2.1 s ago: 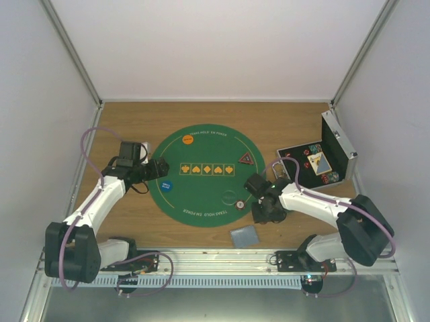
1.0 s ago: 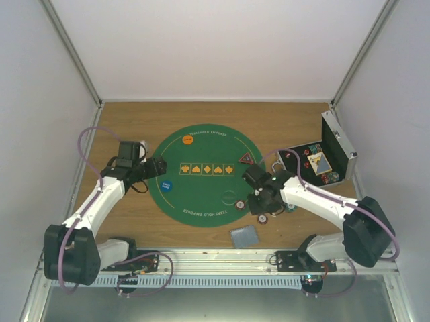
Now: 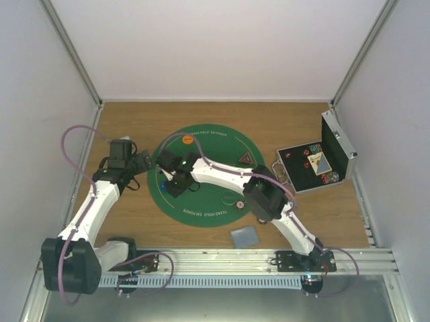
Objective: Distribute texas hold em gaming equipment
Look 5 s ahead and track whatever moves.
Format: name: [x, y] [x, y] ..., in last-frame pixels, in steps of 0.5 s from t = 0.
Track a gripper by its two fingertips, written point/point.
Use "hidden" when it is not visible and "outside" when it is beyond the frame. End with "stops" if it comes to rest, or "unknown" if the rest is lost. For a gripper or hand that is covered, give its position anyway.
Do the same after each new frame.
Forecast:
robot's right gripper: [171, 193]/[179, 187] [167, 200]/[174, 194] [163, 203]/[170, 196] [161, 204]/[170, 195] [161, 202]/[175, 186] [202, 180]/[223, 167] [242, 215]/[265, 210] [253, 220]/[275, 221] [254, 220]/[272, 221] [257, 221]/[271, 222] [259, 221]/[270, 221]

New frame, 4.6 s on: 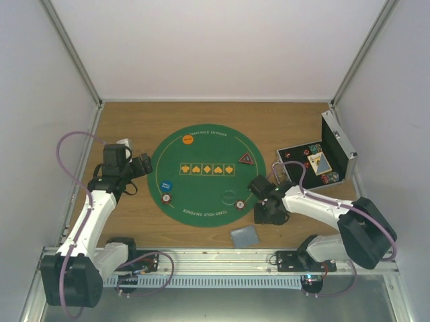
robot's right gripper: [258, 221]/[271, 222] [259, 221]/[270, 221] [257, 220]/[267, 220] [245, 203]/[255, 203] [223, 174]/[232, 172] [213, 142]/[221, 140] [205, 139]/[213, 138] [197, 137]/[205, 136] [195, 136]/[203, 135] [194, 133]/[201, 132] [190, 132]/[202, 132]

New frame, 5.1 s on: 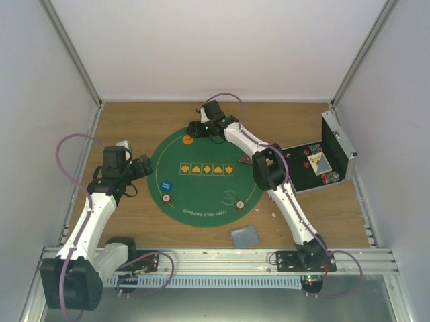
white and blue poker chip stack: [274, 195] [274, 195] [274, 195] [274, 195] [274, 195] [274, 195] [274, 195] [275, 195] [276, 195] [274, 189] [259, 188]
robot's right gripper: [188, 132]/[202, 131] [199, 125]/[217, 124] [253, 159]/[276, 157] [260, 185]/[282, 183] [262, 193]/[283, 192] [263, 196]/[282, 195] [266, 197]/[282, 196] [269, 198]/[281, 197] [271, 197]/[282, 197] [272, 195]/[282, 194] [252, 189]/[262, 186]

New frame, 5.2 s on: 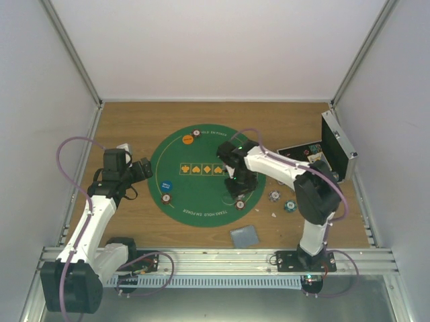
white and blue poker chip stack: [241, 195] [229, 204] [231, 210] [230, 211] [227, 211] stops
robot's right gripper: [234, 198]/[243, 194] [221, 210]/[229, 205] [227, 216]/[235, 211] [223, 212]/[231, 207] [222, 214]/[230, 209] [219, 214]/[231, 207] [218, 195]/[234, 187] [267, 192]/[287, 193] [264, 191]/[284, 191] [267, 196]/[282, 196] [269, 196]/[279, 196]

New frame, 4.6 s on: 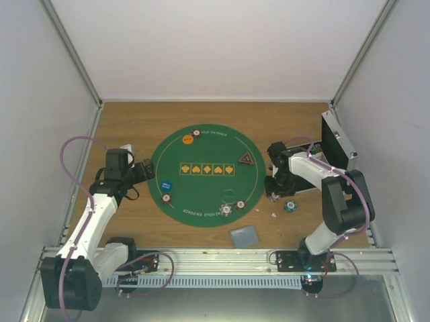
white and blue poker chip stack: [274, 196] [274, 196] [272, 189] [240, 182] [200, 193] [183, 202] [178, 204] stops
robot's left gripper: [132, 172]/[153, 165] [132, 172]/[153, 165] [133, 172]/[154, 165] [133, 172]/[154, 165] [132, 171]/[153, 164] [133, 171]/[154, 165] [130, 171]/[151, 164] [123, 175]/[145, 166] stops
robot's right gripper: [268, 196]/[281, 196] [269, 197]/[279, 196] [267, 191]/[277, 191] [235, 183]/[244, 181] [191, 197]/[199, 192] [176, 208]/[184, 201] [174, 208]/[181, 201] [172, 209]/[178, 202] [170, 209]/[178, 202] [166, 212]/[179, 198] [193, 194]/[211, 182]

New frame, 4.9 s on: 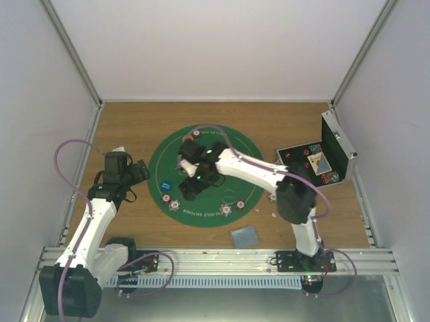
white and blue poker chip stack: [273, 197] [273, 197] [273, 197] [273, 197] [273, 197] [273, 197] [273, 197] [273, 196] [269, 187] [246, 162] [227, 143]
robot's right gripper: [186, 198]/[203, 185] [256, 189]/[277, 189] [264, 191]/[283, 192] [265, 197]/[282, 198] [266, 199]/[280, 199] [266, 199]/[278, 200] [266, 200]/[276, 201] [267, 200]/[277, 201] [265, 190]/[275, 191] [239, 164]/[248, 163] [222, 147]/[231, 145]

